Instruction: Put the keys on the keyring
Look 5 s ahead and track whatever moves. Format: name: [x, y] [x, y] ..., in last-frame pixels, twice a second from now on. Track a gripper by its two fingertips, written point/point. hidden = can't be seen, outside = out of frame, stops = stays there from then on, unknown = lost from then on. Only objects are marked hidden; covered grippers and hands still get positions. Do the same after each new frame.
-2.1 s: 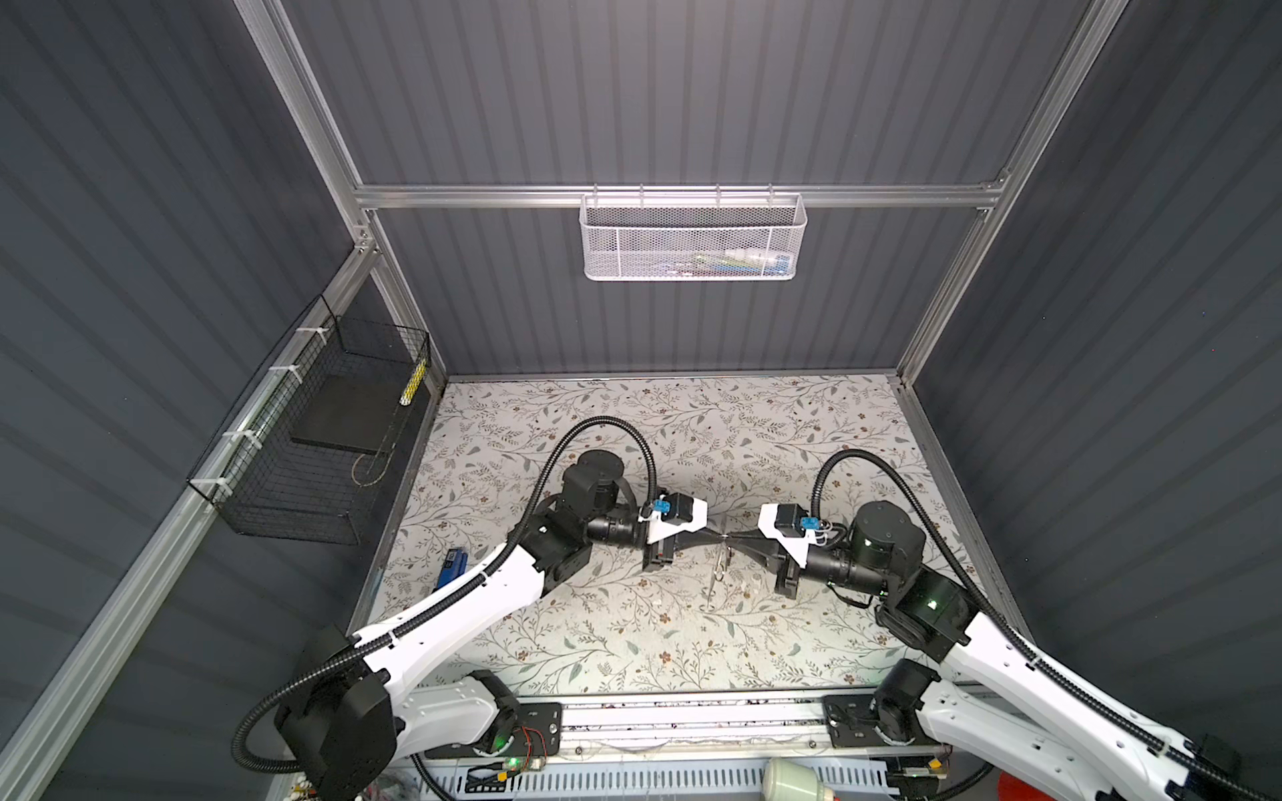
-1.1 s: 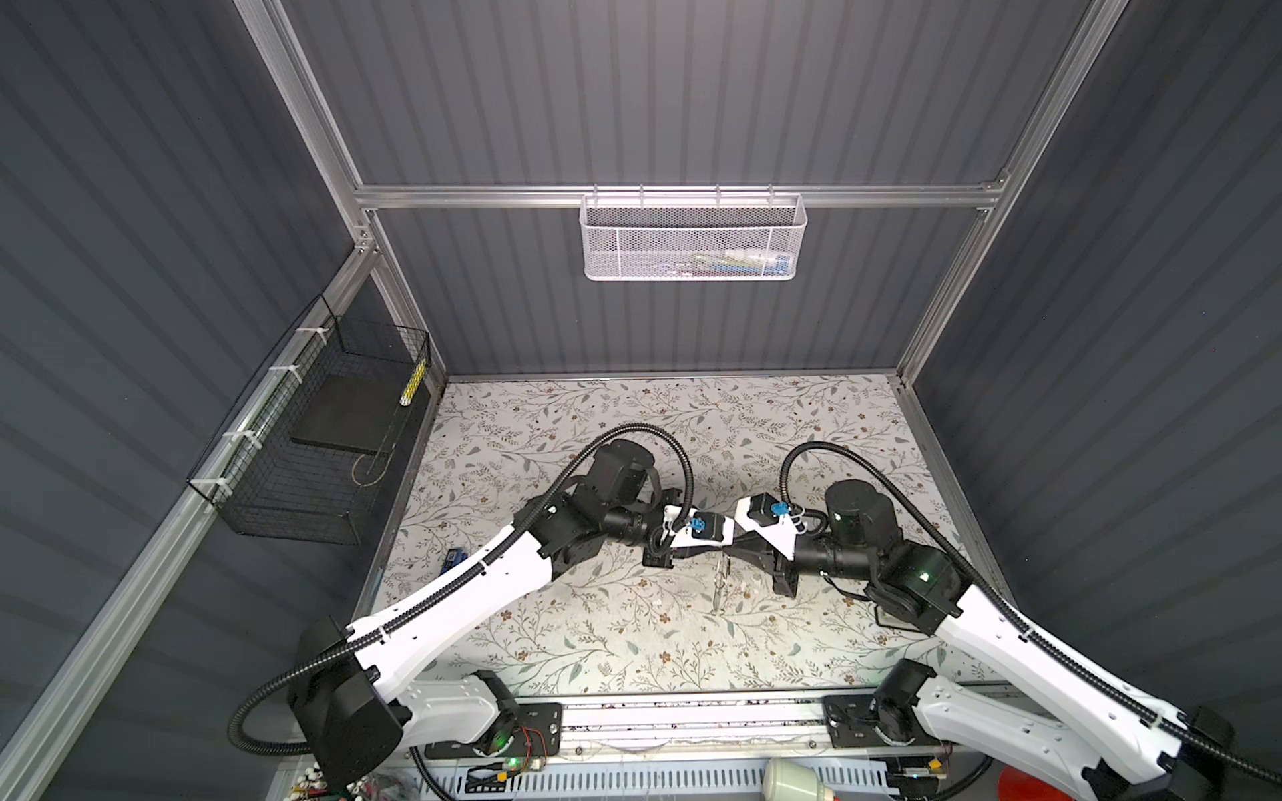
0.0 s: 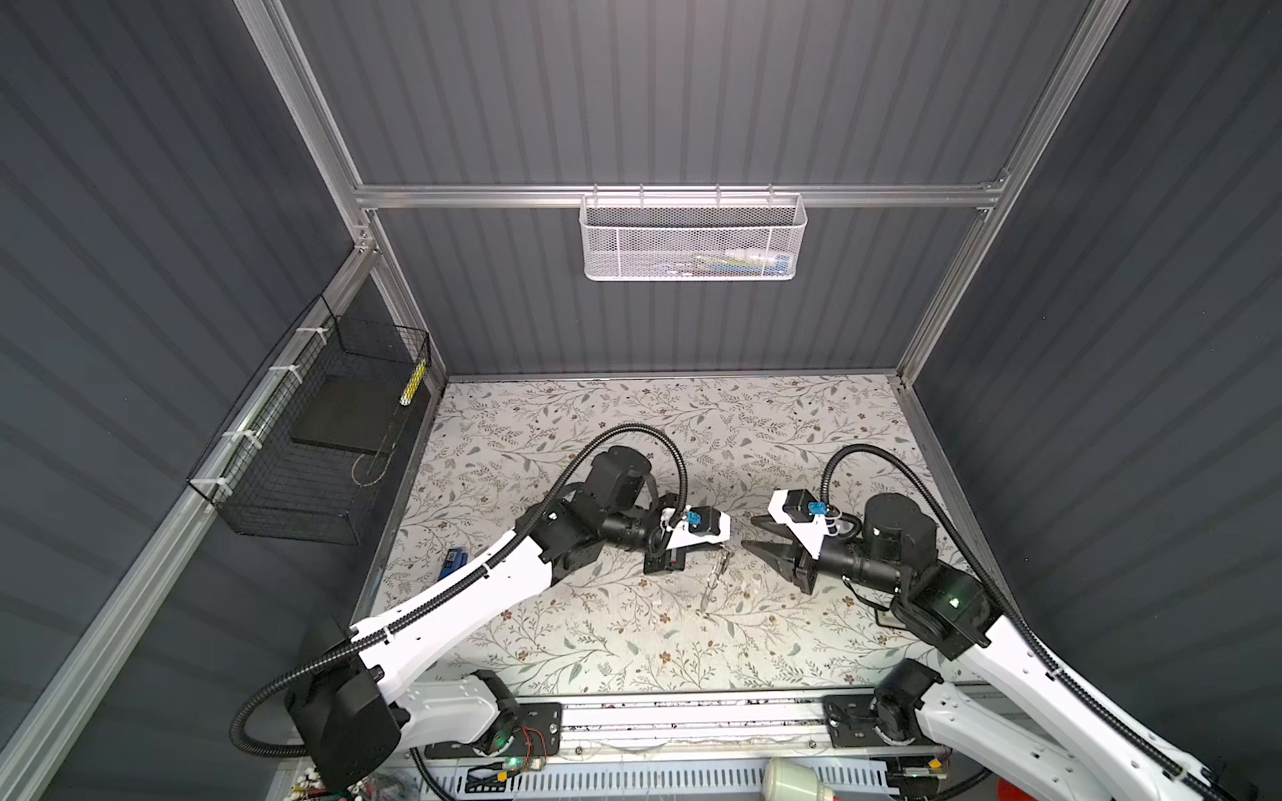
large flat metal keyring: [715, 573] [713, 555] [719, 555] [721, 557] [721, 559] [719, 559] [714, 551] [708, 544] [703, 537] [703, 543] [710, 545]
robot's left gripper: [719, 545]/[719, 545] [719, 524]/[719, 524] stops
robot's right gripper: [743, 542]/[751, 521] [736, 539]/[742, 521] [732, 533]/[736, 519] [732, 528]/[734, 523] [731, 533]/[735, 521] [730, 533]/[731, 529] [730, 533]/[730, 532] [727, 530]/[727, 530] [720, 526]/[720, 526] [736, 534]/[741, 517] [729, 530]/[733, 514]

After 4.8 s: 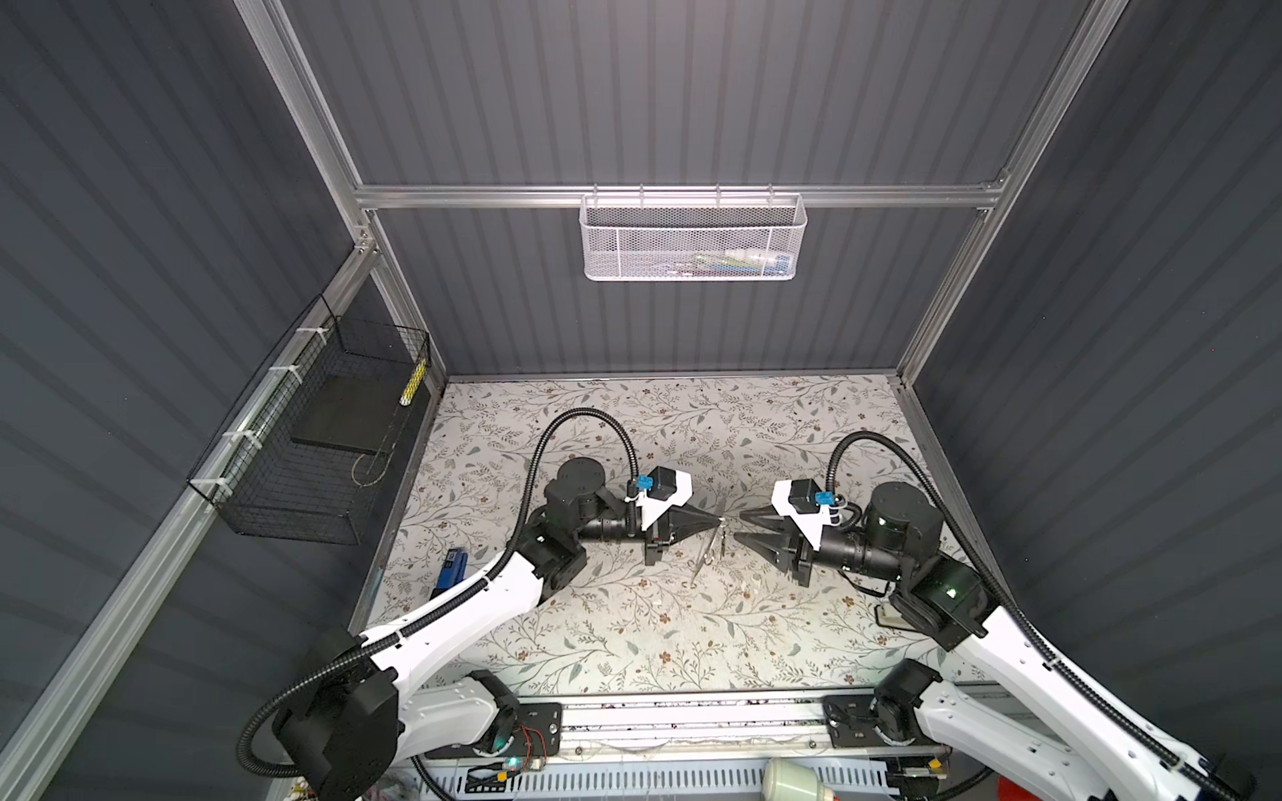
large flat metal keyring: [709, 545] [711, 545] [711, 545] [717, 560] [714, 561] [717, 563] [713, 559] [711, 561] [721, 561] [731, 561] [734, 548]
robot's right gripper: [735, 534]/[740, 515] [725, 527]/[728, 516] [724, 525]/[724, 525] [734, 531]/[734, 531] [734, 539]/[734, 539] [732, 539]/[732, 539] [731, 539]/[731, 538] [731, 540]/[731, 539] [731, 542]/[731, 542] [732, 546]/[736, 533] [748, 534]/[760, 509]

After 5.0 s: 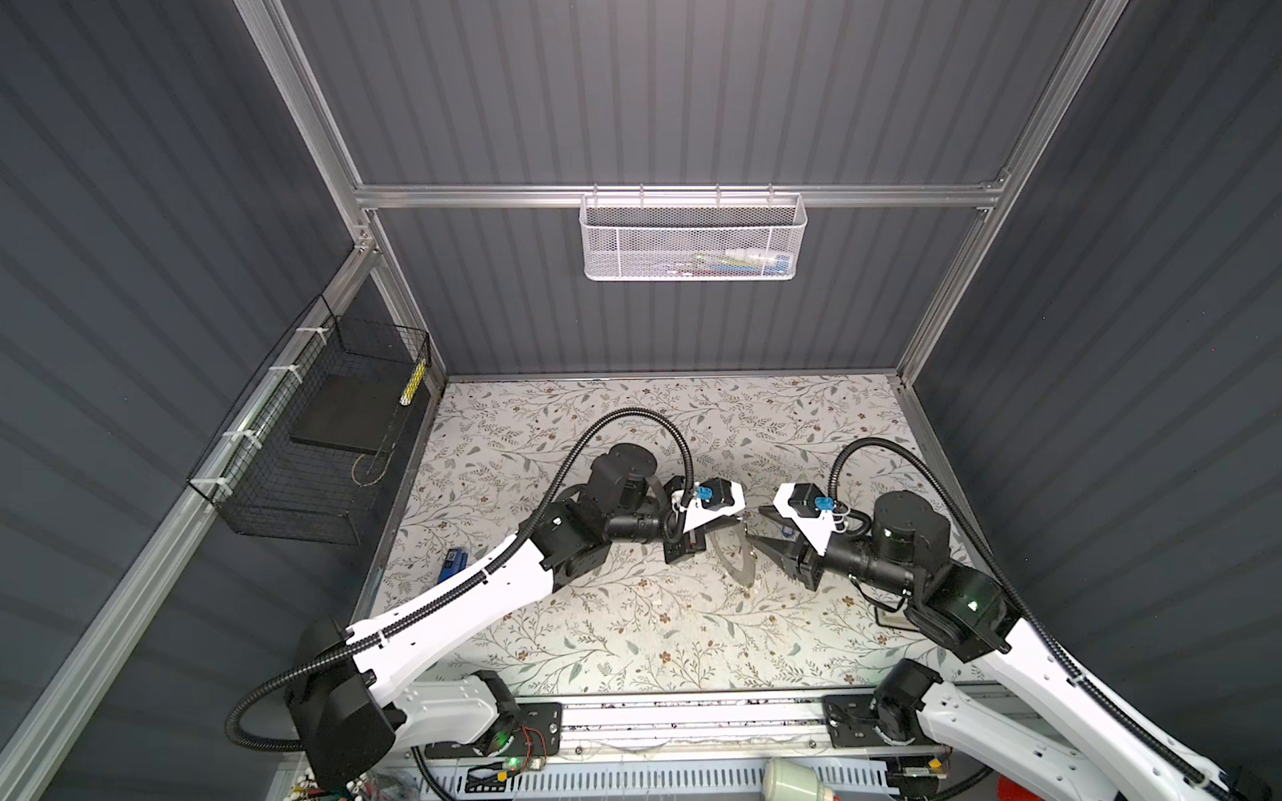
robot's left gripper: [737, 521]/[737, 522] [744, 505]/[744, 505] [748, 510]/[749, 510] [752, 515]/[752, 515] [753, 522]/[753, 522] [752, 525]/[752, 525] [741, 495]/[743, 520] [734, 516]/[733, 534] [737, 520]/[736, 534] stops
robot's right gripper: [747, 535]/[759, 510] [762, 525]/[778, 500] [771, 513]/[789, 492] [763, 520]/[774, 501] [757, 523]/[762, 510] [755, 526]/[755, 524] [752, 528]/[752, 527] [745, 531]/[746, 530] [742, 534]/[743, 533] [743, 535]/[743, 534] [754, 538]/[764, 514]

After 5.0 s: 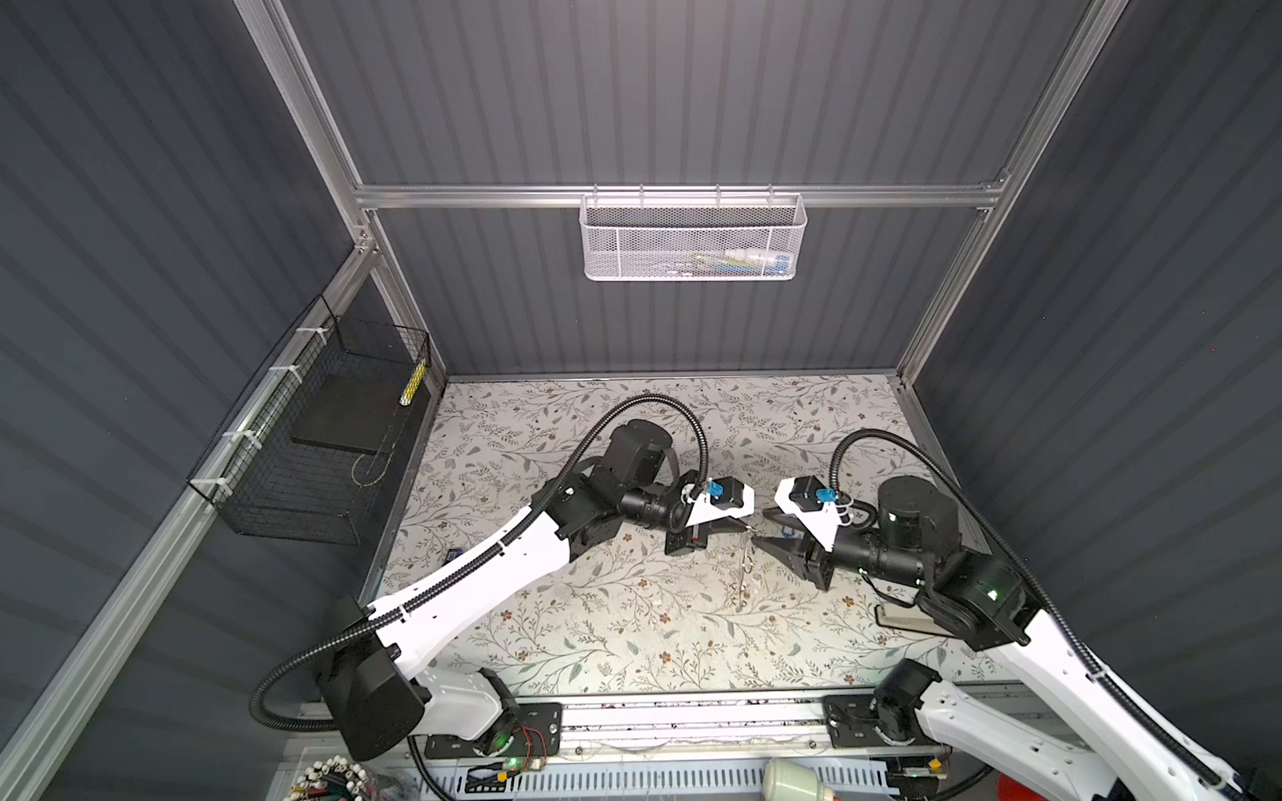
large flat metal keyring: [745, 561] [731, 524] [740, 516] [729, 513] [735, 511] [743, 503] [742, 498] [732, 494] [738, 509] [745, 516] [750, 518]
robot's left gripper: [743, 526]/[743, 527] [738, 493]/[738, 493] [741, 480]/[741, 480] [742, 476]/[742, 477] [745, 471]/[745, 471] [749, 460]/[749, 460] [753, 457]/[753, 457] [754, 459]/[754, 459] [750, 471]/[750, 471] [746, 480]/[746, 480] [746, 485]/[746, 485]
robot's right gripper: [754, 538]/[764, 514] [758, 521]/[774, 494] [744, 503]/[757, 483] [744, 491]/[751, 480] [755, 478]/[756, 476] [756, 471]/[758, 468] [744, 485]/[755, 471] [744, 481]/[745, 480] [758, 483]/[759, 482] stops

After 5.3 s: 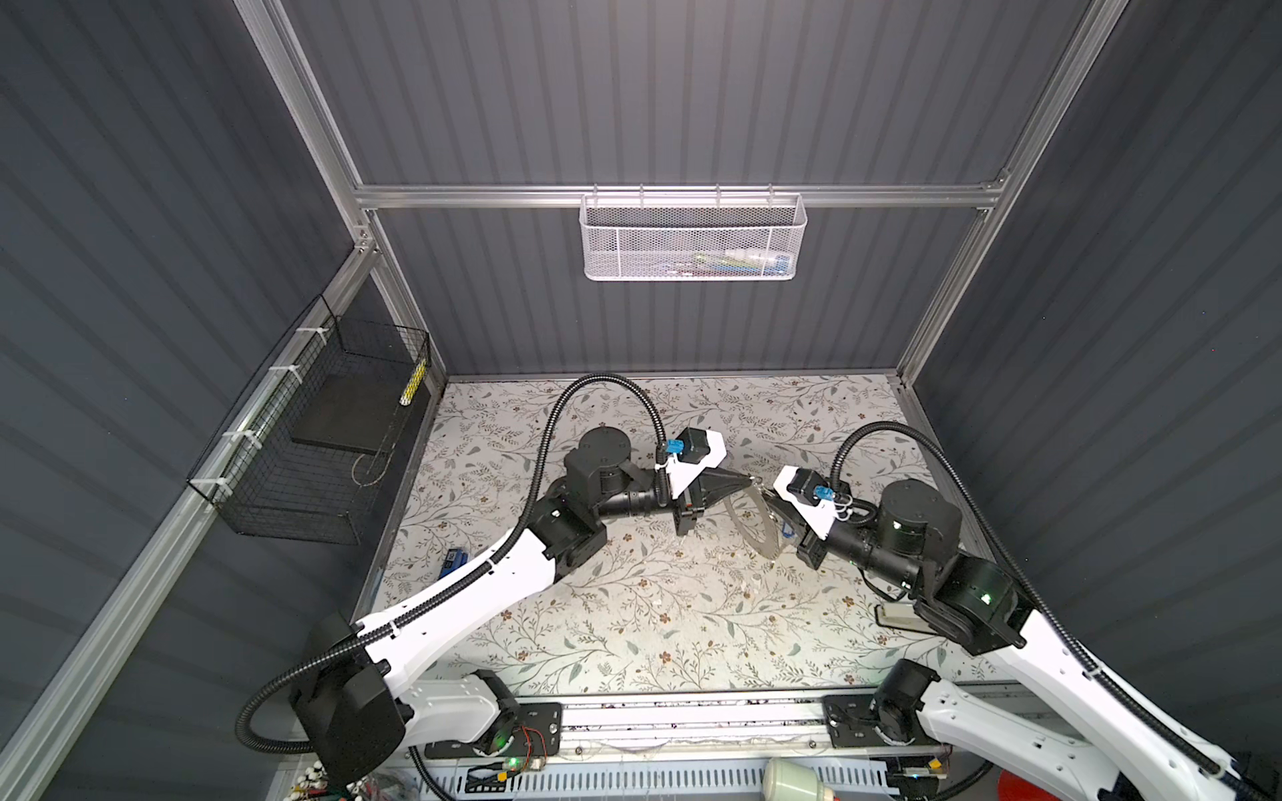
large flat metal keyring: [753, 519] [745, 521] [737, 523] [750, 530] [755, 535] [751, 540] [749, 545] [726, 527] [694, 503] [703, 494] [732, 502]
robot's left gripper: [749, 480]/[749, 480] [753, 481]/[753, 481] [751, 490]/[751, 491] [749, 501]/[749, 501] [753, 504]/[753, 504] [757, 502]/[757, 502] [756, 517]/[756, 517] [682, 476]/[702, 507] [592, 469]/[642, 494] [602, 492]/[650, 510] [629, 480]/[673, 500]
robot's right gripper: [762, 495]/[763, 494] [760, 495]/[761, 494] [764, 496]/[765, 495] [764, 503]/[764, 501] [763, 505]/[764, 504] [765, 502]/[765, 501] [765, 498]/[766, 497] [741, 493]/[741, 492] [682, 478]/[682, 477] [734, 470]/[735, 469] [775, 498]/[777, 495]

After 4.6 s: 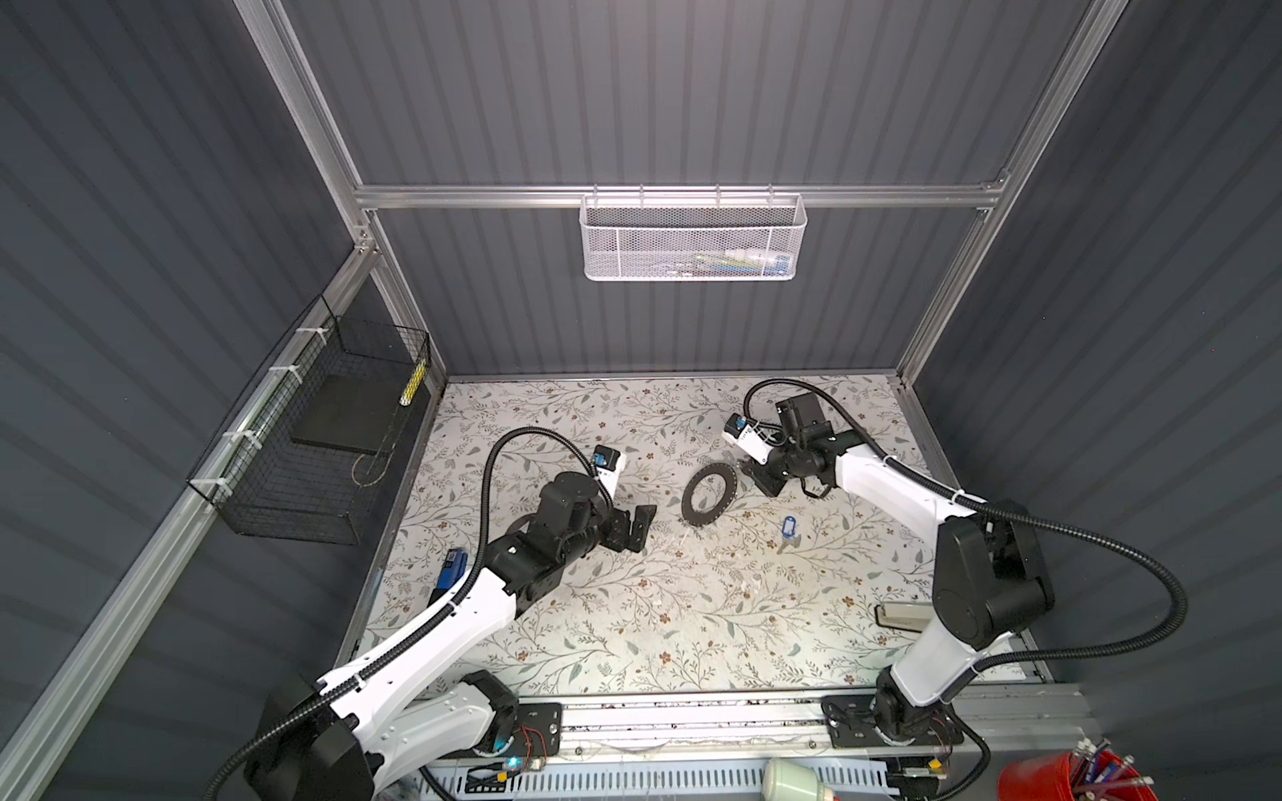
large flat metal keyring: [709, 493] [737, 505] stops
robot's left gripper: [607, 492]/[654, 509] [633, 481]/[677, 501] [642, 476]/[684, 500] [659, 471]/[696, 497] [657, 479]/[694, 507] [623, 482]/[662, 498] stops
robot's right gripper: [744, 471]/[745, 470] [779, 499]/[781, 496] [793, 506]/[799, 499] [801, 480]/[829, 461] [778, 465]/[812, 452] [729, 529]/[733, 512] stops

